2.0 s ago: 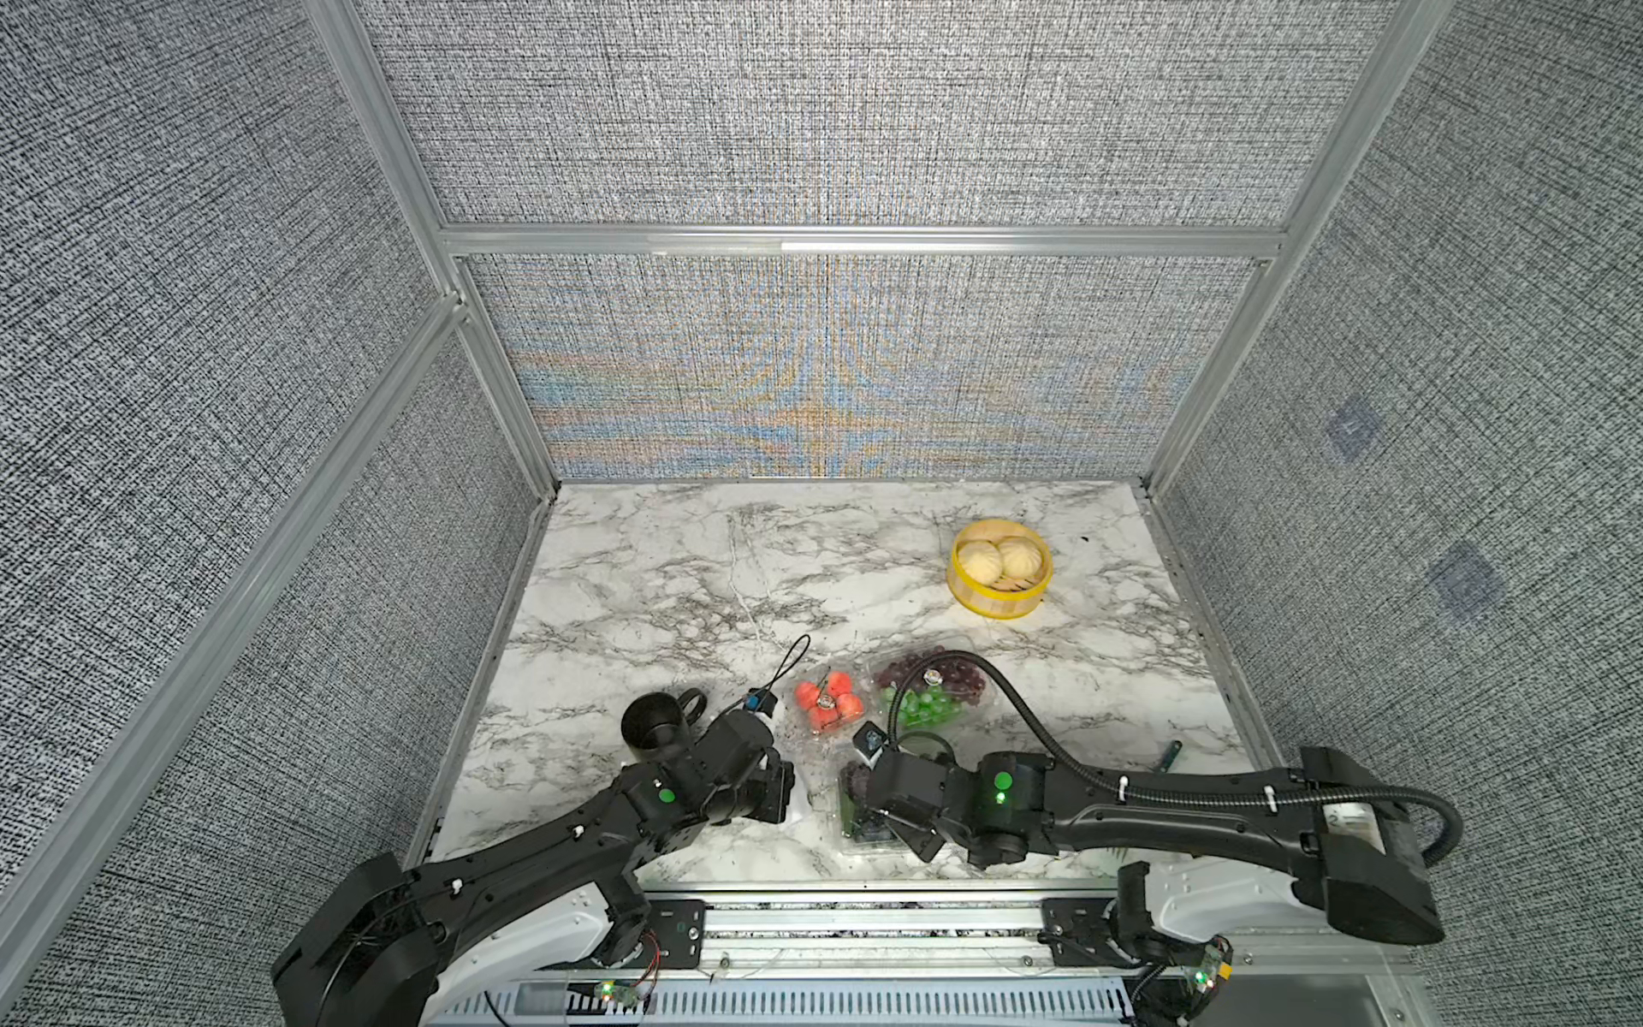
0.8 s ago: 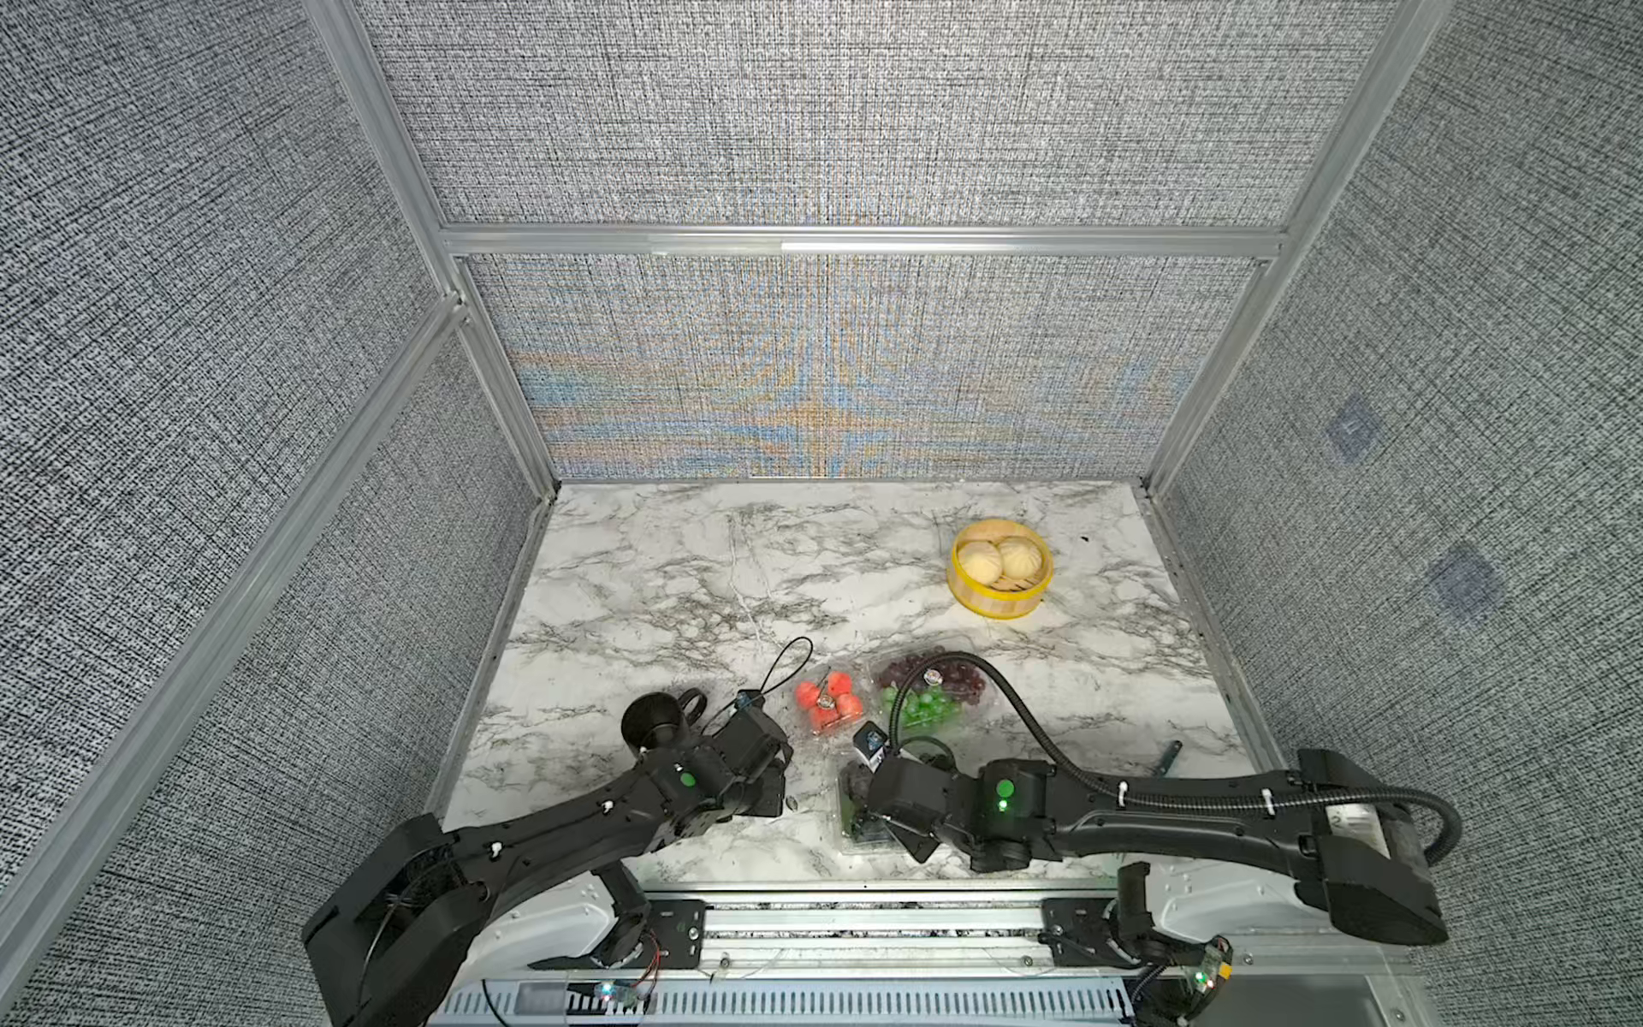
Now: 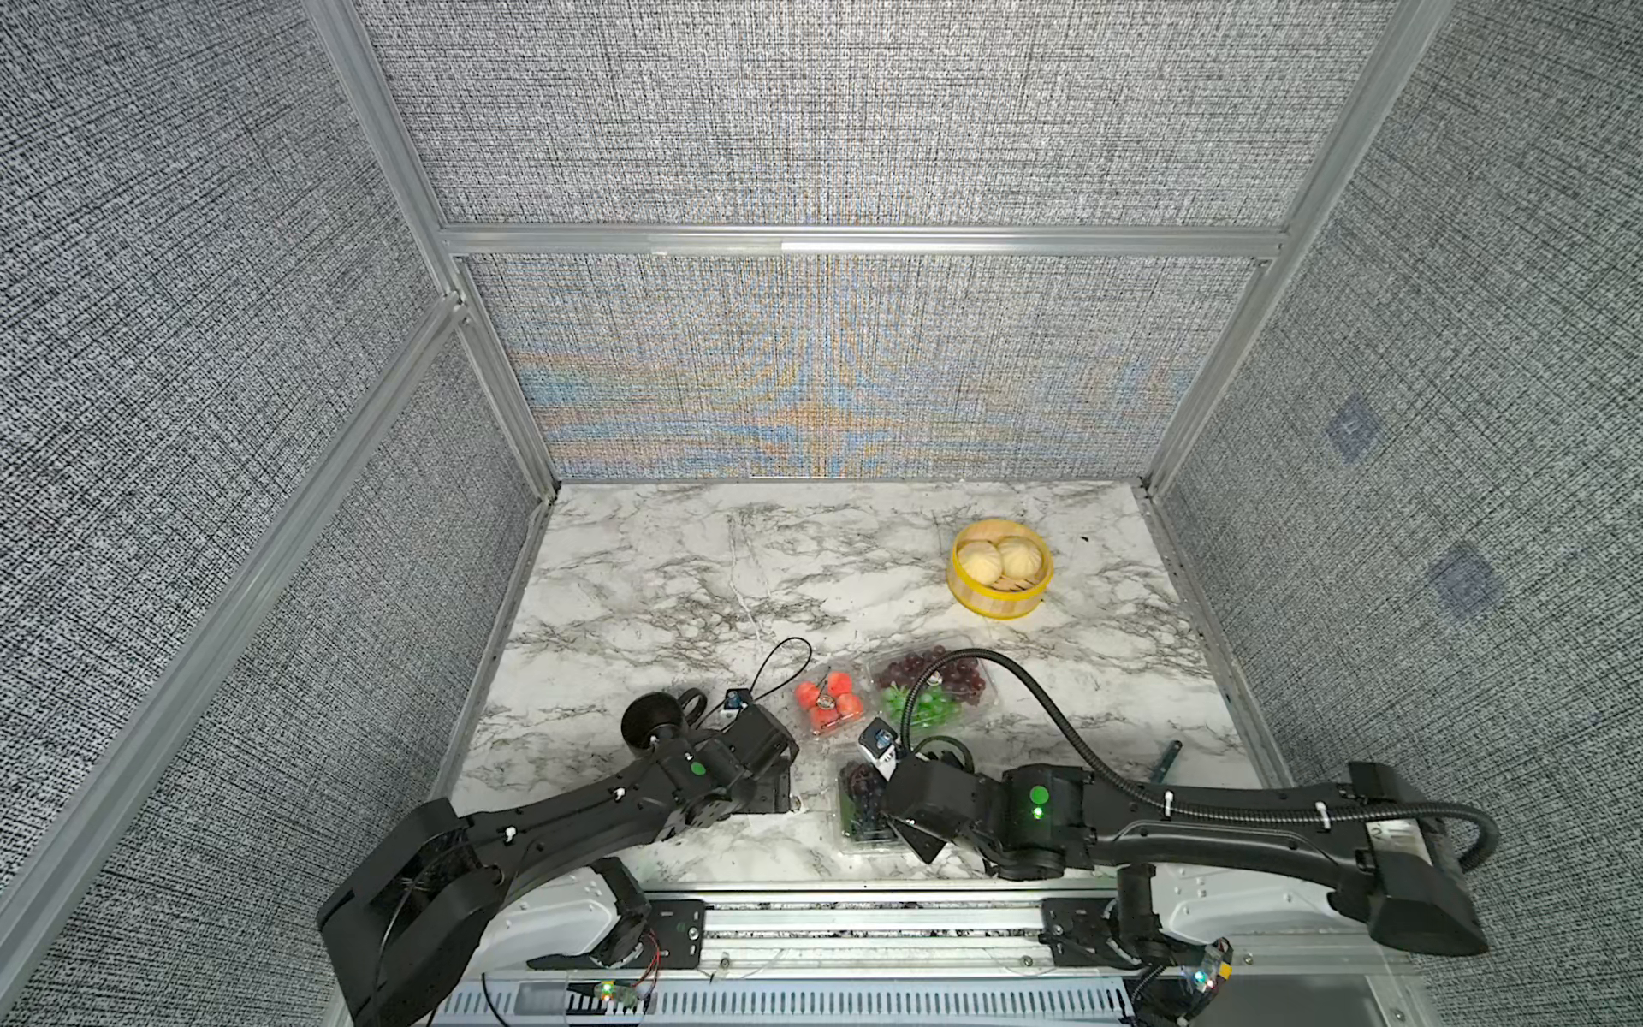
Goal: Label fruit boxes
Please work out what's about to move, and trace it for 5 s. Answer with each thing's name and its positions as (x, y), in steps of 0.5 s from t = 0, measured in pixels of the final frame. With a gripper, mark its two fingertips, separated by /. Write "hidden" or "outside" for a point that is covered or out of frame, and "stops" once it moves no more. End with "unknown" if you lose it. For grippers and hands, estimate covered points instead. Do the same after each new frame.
white label sheet: (768, 791) (768, 788) (768, 781) (778, 760) (793, 727) (809, 716) (838, 712) (867, 707) (878, 715) stops
small round sticker: (793, 804) (793, 806) (788, 804) hidden hidden hidden hidden (893, 750) (900, 758) stops
robot's left gripper: (726, 783)/(783, 783) (725, 769)/(787, 770) (755, 755)/(776, 755) (780, 744)/(784, 744) (795, 696)/(802, 697) (808, 683)/(815, 686) (785, 674)/(834, 692) (841, 712)/(864, 747) (868, 732)/(882, 763) (887, 744)/(892, 758) (888, 751)/(892, 762)
robot's right gripper: (884, 803)/(905, 777) (890, 798)/(912, 772) (890, 796)/(912, 770) (881, 783)/(905, 755) (841, 755)/(863, 729) (804, 741)/(814, 728) (816, 728)/(817, 728) (874, 719)/(875, 719) (889, 730)/(889, 729) stops

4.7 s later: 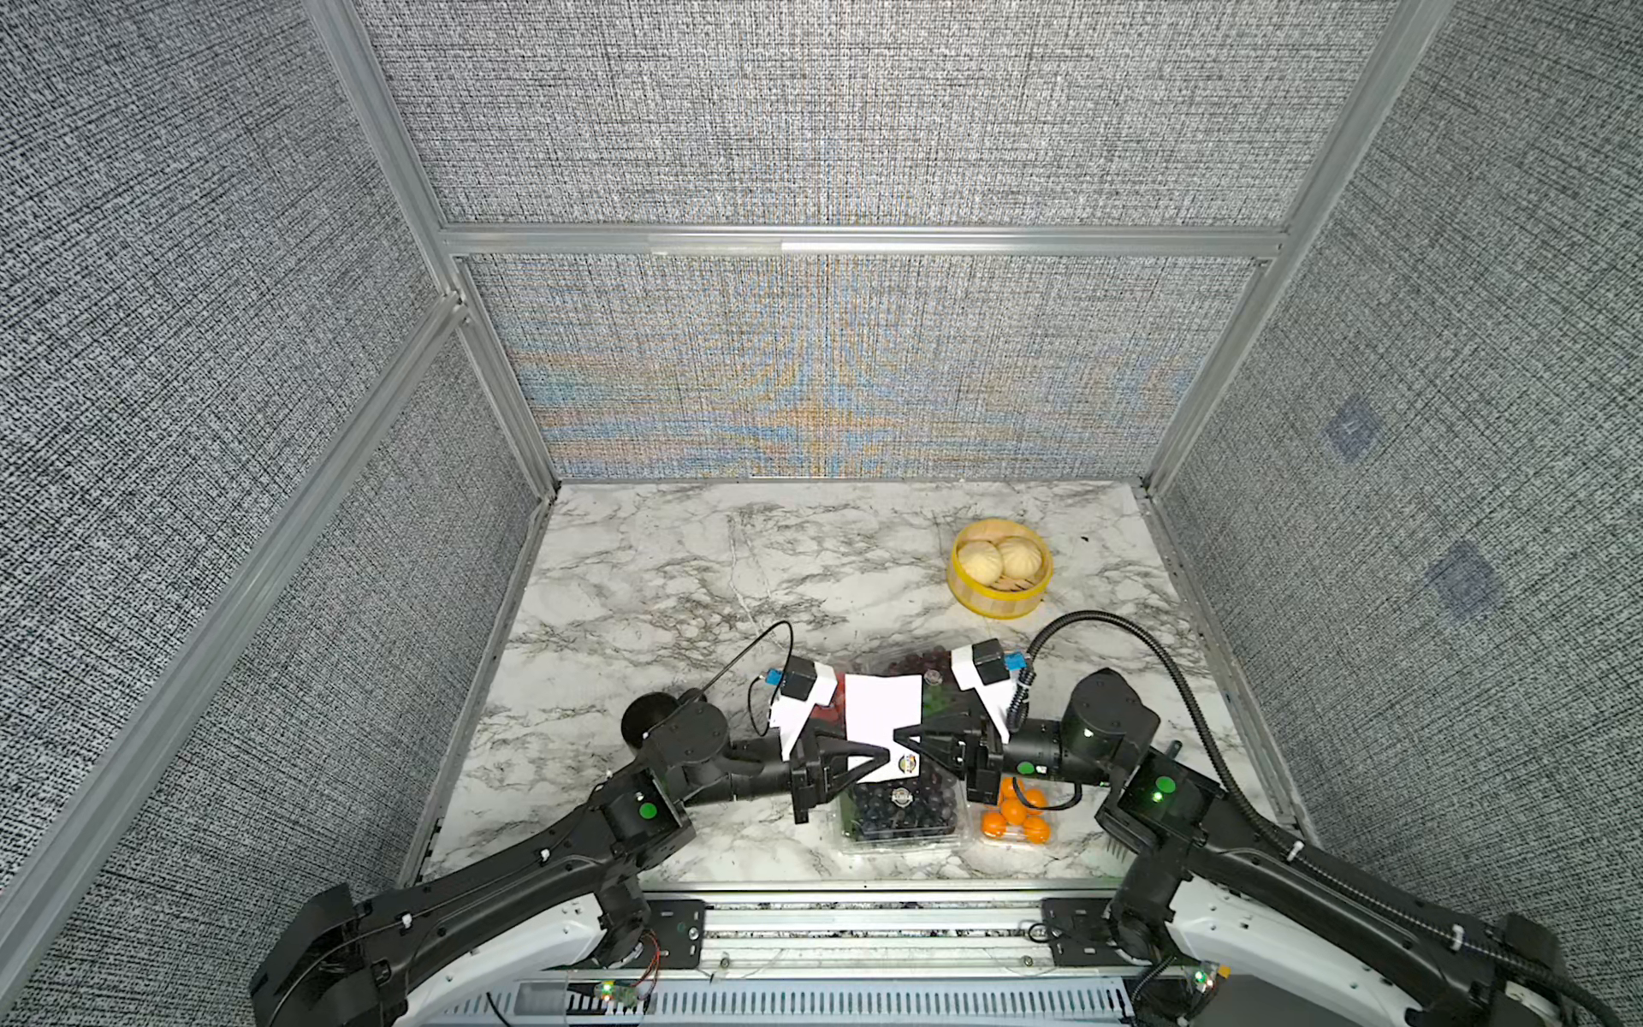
robot's right gripper: (894, 734)/(894, 734) (894, 734)/(894, 734) (894, 733)/(894, 732) (904, 770)/(903, 760) (899, 767)/(899, 761) stops

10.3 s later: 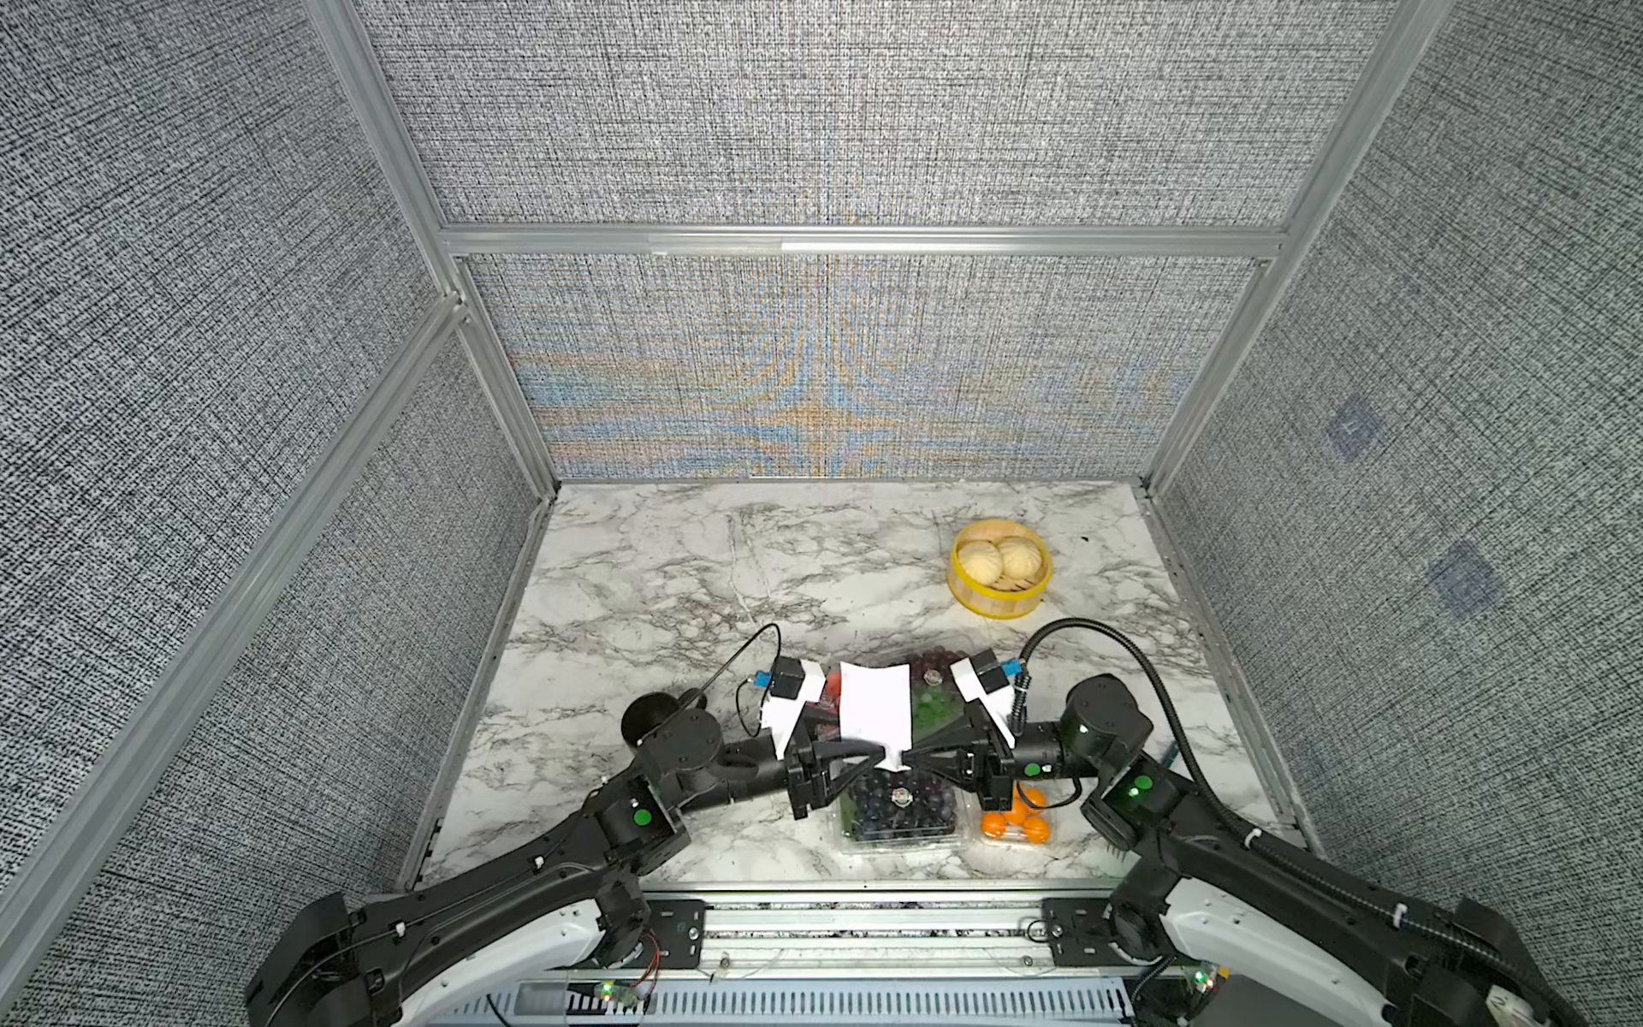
white label sheet: (875, 716) (868, 714) (849, 690) (842, 683) (838, 690) (823, 717) (807, 743) (786, 761) (775, 770) stops
small round sticker: (904, 757) (902, 754) (902, 736) (875, 724) hidden hidden hidden hidden hidden hidden hidden
robot's left gripper: (872, 728)/(883, 751) (876, 738)/(877, 740) (859, 711)/(860, 712) (854, 704)/(855, 705) (856, 709)/(856, 710) (838, 710)/(839, 710) (815, 765)/(816, 766) (775, 784)/(776, 785) (746, 777)/(770, 779) (721, 773)/(771, 776) (728, 773)/(776, 778)
robot's right gripper: (902, 758)/(902, 758) (898, 758)/(898, 757) (895, 735)/(908, 712) (872, 722)/(882, 711) (868, 713)/(868, 713) (895, 713)/(895, 712) (926, 714)/(927, 714) (987, 742)/(988, 742) (1031, 776)/(1032, 775) (1023, 793)/(1024, 793) (1009, 808)/(1010, 807)

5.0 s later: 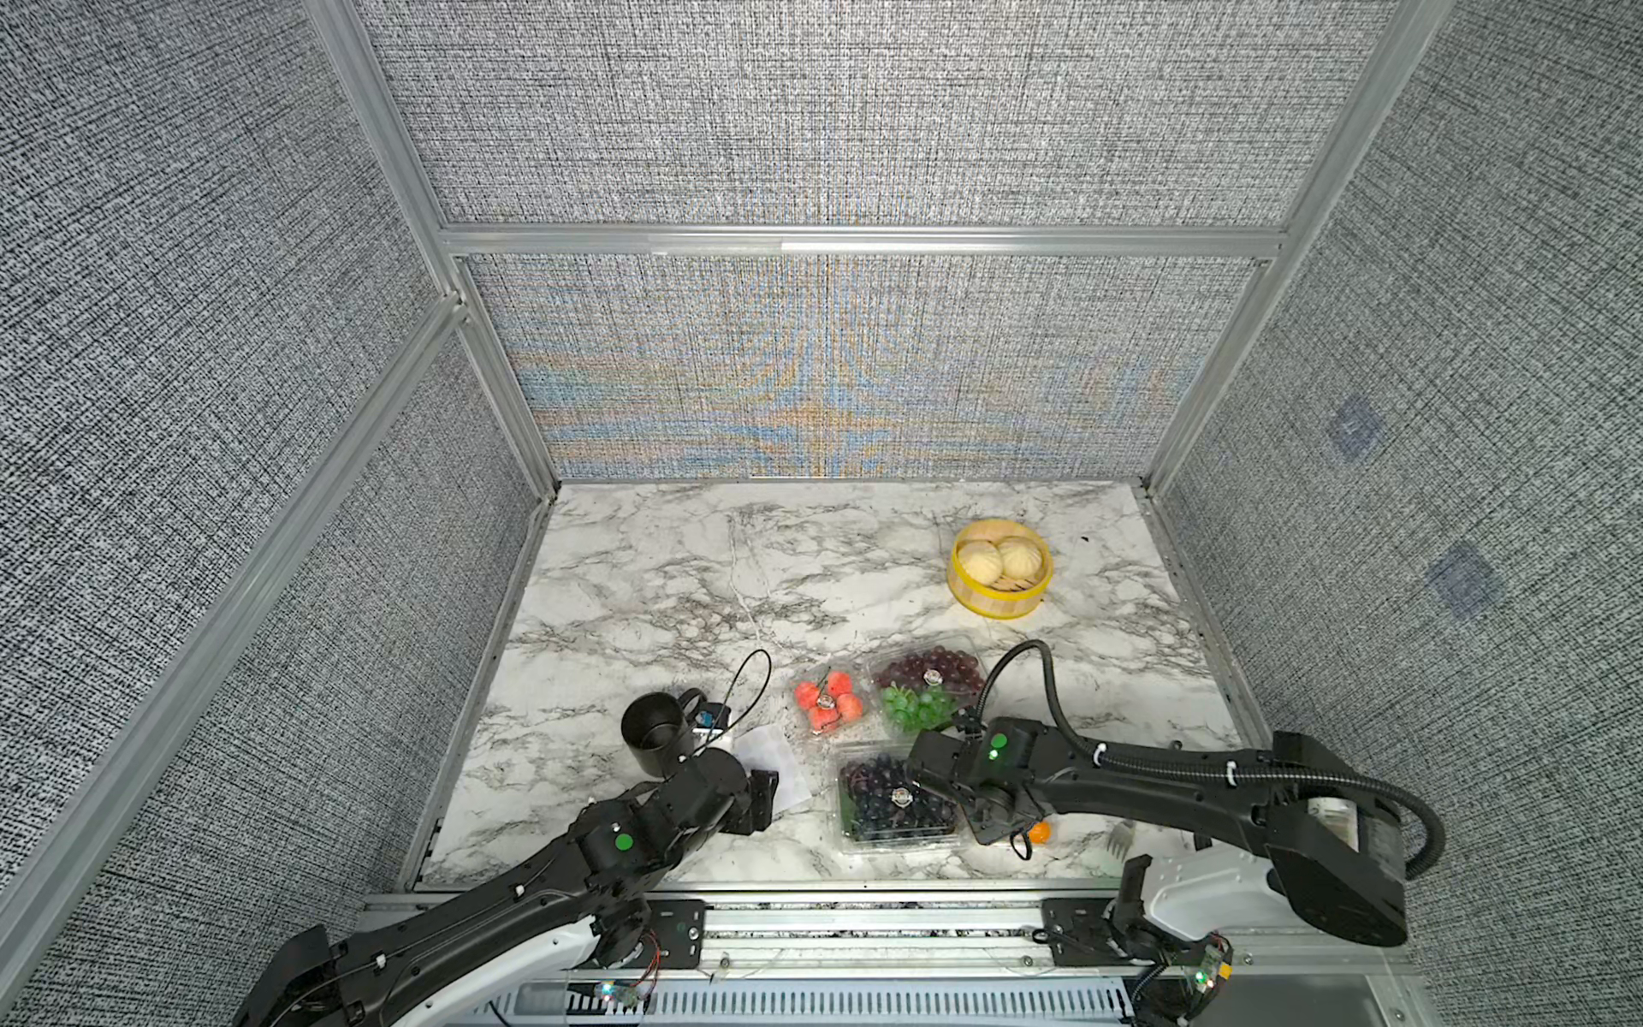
robot's left gripper: (727, 773)/(776, 778) (728, 774)/(780, 780) (729, 772)/(780, 779) (729, 776)/(780, 783) (729, 777)/(780, 784) (729, 777)/(780, 784) (732, 774)/(782, 781) (737, 763)/(788, 772) (730, 762)/(782, 770) (721, 758)/(775, 765) (604, 667)/(683, 653)
robot's right gripper: (1009, 807)/(1009, 807) (1001, 801)/(1019, 795) (1017, 807)/(1017, 807) (1011, 812)/(1027, 807) (1013, 802)/(1018, 801) (1001, 812)/(1016, 807) (984, 806)/(1016, 795) (997, 797)/(1016, 791) (993, 800)/(1009, 794) (989, 785)/(1019, 776) (999, 645)/(1067, 644)

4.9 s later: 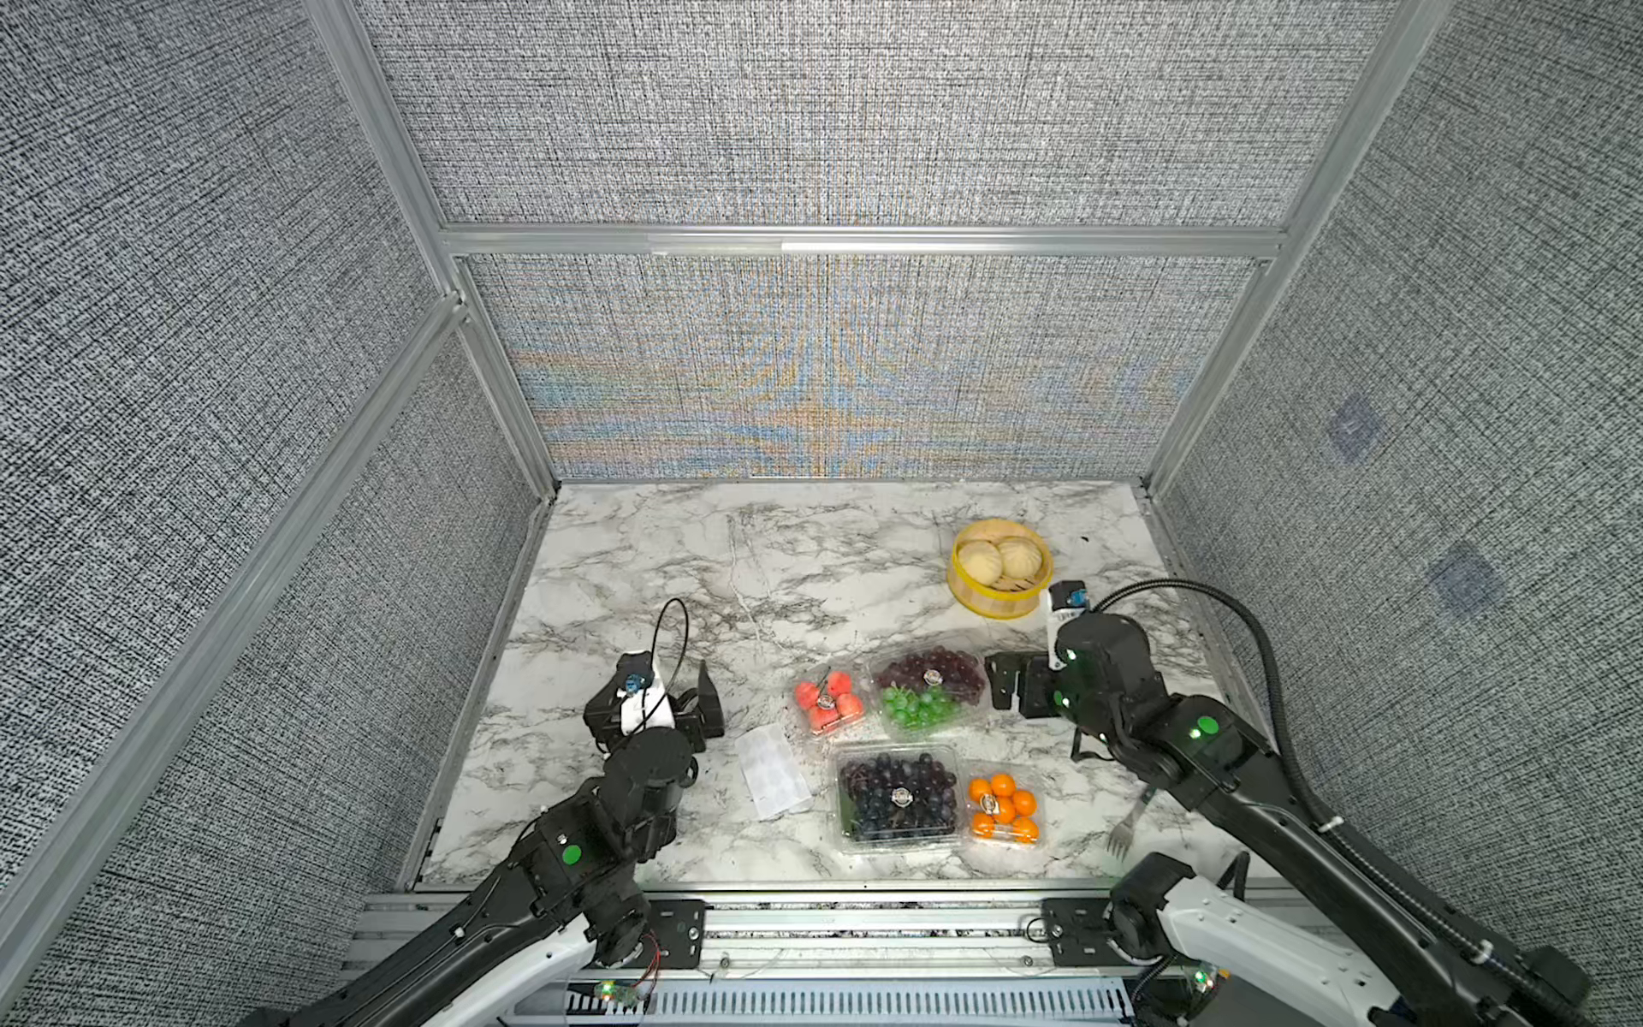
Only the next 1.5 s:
robot's left gripper: (622, 673)/(701, 664) (569, 651)/(639, 634) (582, 632)/(648, 617) (606, 618)/(670, 610)
robot's right gripper: (989, 660)/(1057, 657) (1047, 628)/(1114, 630) (1038, 634)/(1101, 635) (1040, 620)/(1104, 622)

